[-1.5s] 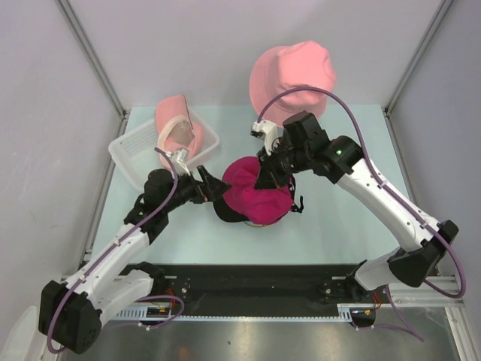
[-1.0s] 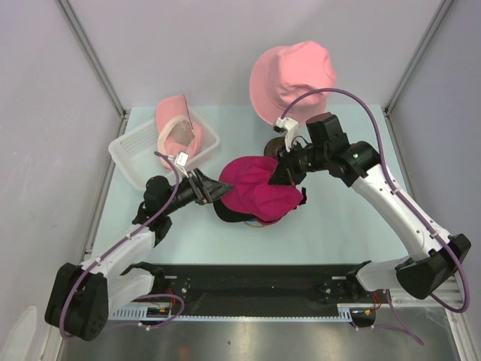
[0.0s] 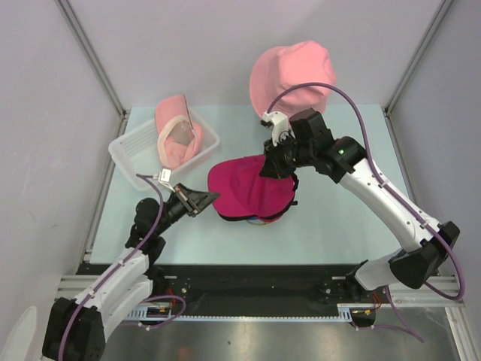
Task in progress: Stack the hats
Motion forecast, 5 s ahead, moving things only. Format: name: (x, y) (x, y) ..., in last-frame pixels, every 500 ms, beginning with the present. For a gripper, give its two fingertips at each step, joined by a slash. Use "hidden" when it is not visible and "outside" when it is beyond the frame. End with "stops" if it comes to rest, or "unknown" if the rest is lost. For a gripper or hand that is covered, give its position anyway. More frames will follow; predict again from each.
robot's left gripper: (218, 194)/(218, 194) (219, 198)/(219, 198) (219, 197)/(219, 197) (219, 197)/(219, 197) (219, 202)/(221, 200) (218, 197)/(222, 195) (214, 197)/(221, 193) (193, 186)/(211, 177) (172, 171)/(195, 164) (176, 143)/(202, 141) (176, 120)/(199, 116)
robot's right gripper: (262, 172)/(263, 172) (282, 156)/(296, 152) (288, 179)/(295, 178) (292, 183)/(292, 183) (294, 184)/(294, 184) (292, 191)/(292, 191) (288, 192)/(288, 192) (289, 195)/(304, 195) (304, 192)/(321, 194) (317, 174)/(334, 178) (317, 172)/(334, 177)

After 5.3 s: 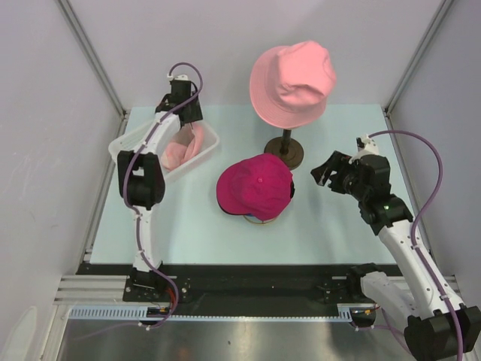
light pink baseball cap: (180, 135) (181, 135) (186, 123) (198, 128) (208, 137) (210, 137) (209, 136) (205, 138) (205, 140) (207, 142) (217, 147)
robot's left gripper: (184, 119)/(197, 116) (187, 117)/(187, 117) (180, 92)/(180, 92) (191, 119)/(191, 119) (201, 129)/(201, 129) (201, 131)/(201, 131) (201, 134)/(201, 134) (191, 132)/(191, 132) (185, 127)/(185, 127) (191, 130)/(191, 130) (190, 147)/(192, 142)
robot's right gripper: (313, 171)/(330, 176) (314, 165)/(331, 170) (297, 154)/(311, 156) (243, 164)/(257, 159) (235, 163)/(245, 155) (231, 170)/(240, 158) (233, 162)/(236, 160) (249, 162)/(257, 155) (237, 180)/(253, 167) (235, 161)/(247, 151) (246, 145)/(246, 145)

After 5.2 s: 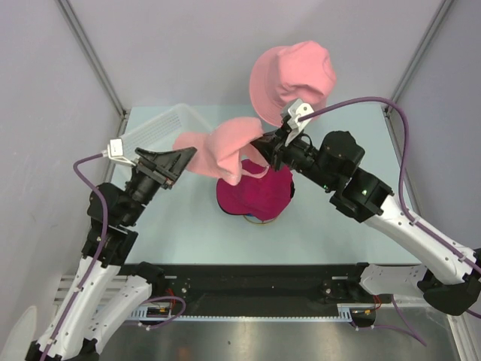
light pink baseball cap: (224, 149) (240, 169) (246, 178) (252, 175) (253, 174) stops
robot's left gripper: (191, 155)/(196, 147) (212, 192)/(219, 183) (218, 196)/(224, 189) (223, 185)/(223, 185) (224, 167)/(224, 167) (214, 180)/(214, 180) (209, 180)/(209, 180) (208, 180)/(208, 180) (208, 180)/(208, 180) (208, 180)/(208, 180) (214, 172)/(214, 172)
robot's right gripper: (250, 138)/(250, 138) (259, 153)/(259, 153) (267, 167)/(267, 167) (273, 166)/(273, 166) (290, 157)/(316, 138) (296, 161)/(321, 152) (295, 170)/(312, 172) (293, 172)/(306, 176) (289, 169)/(300, 173) (292, 167)/(292, 167) (303, 161)/(303, 161)

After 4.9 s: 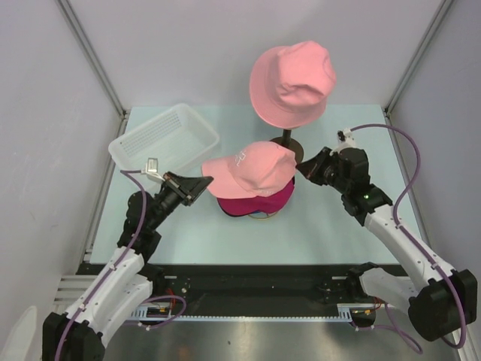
light pink baseball cap: (252, 171) (247, 172) (243, 174) (243, 174) (244, 174) (247, 175) (251, 177) (254, 179) (256, 179) (258, 177) (261, 171)
black baseball cap: (256, 186) (256, 186) (256, 186) (256, 186) (256, 186) (256, 186) (256, 186) (256, 186) (256, 186) (258, 183) (261, 177)
robot's left gripper: (211, 177)/(211, 177) (215, 168)/(215, 168) (201, 185)/(201, 185) (203, 185)/(203, 185) (204, 188)/(204, 188) (205, 196)/(208, 189) (208, 198)/(210, 194) (213, 193)/(213, 192) (215, 193)/(215, 193) (214, 189)/(215, 189) (218, 172)/(218, 172)
robot's right gripper: (298, 165)/(298, 165) (310, 153)/(310, 153) (300, 155)/(311, 159) (284, 159)/(294, 162) (287, 163)/(287, 163) (292, 168)/(292, 168) (294, 175)/(294, 175) (297, 182)/(297, 182) (294, 186)/(294, 186) (298, 184)/(298, 184) (300, 182)/(300, 182)

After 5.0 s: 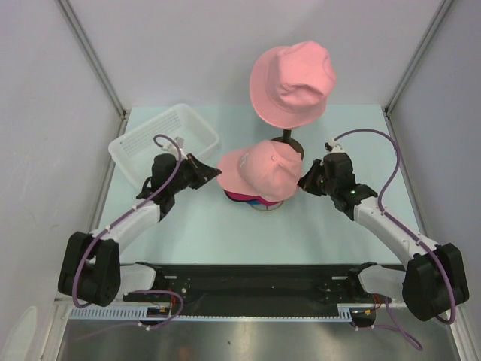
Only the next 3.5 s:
robot's left gripper: (218, 172)/(218, 172) (222, 171)/(222, 170) (223, 168)/(224, 168) (224, 170)/(224, 169) (223, 173)/(223, 173) (217, 180)/(217, 180) (183, 163)/(203, 155) (160, 168)/(183, 162)
robot's right gripper: (300, 182)/(300, 182) (309, 172)/(320, 175) (300, 161)/(308, 163) (300, 155)/(300, 155) (298, 158)/(298, 158) (296, 163)/(299, 164) (305, 155)/(318, 158) (338, 173)/(358, 180)

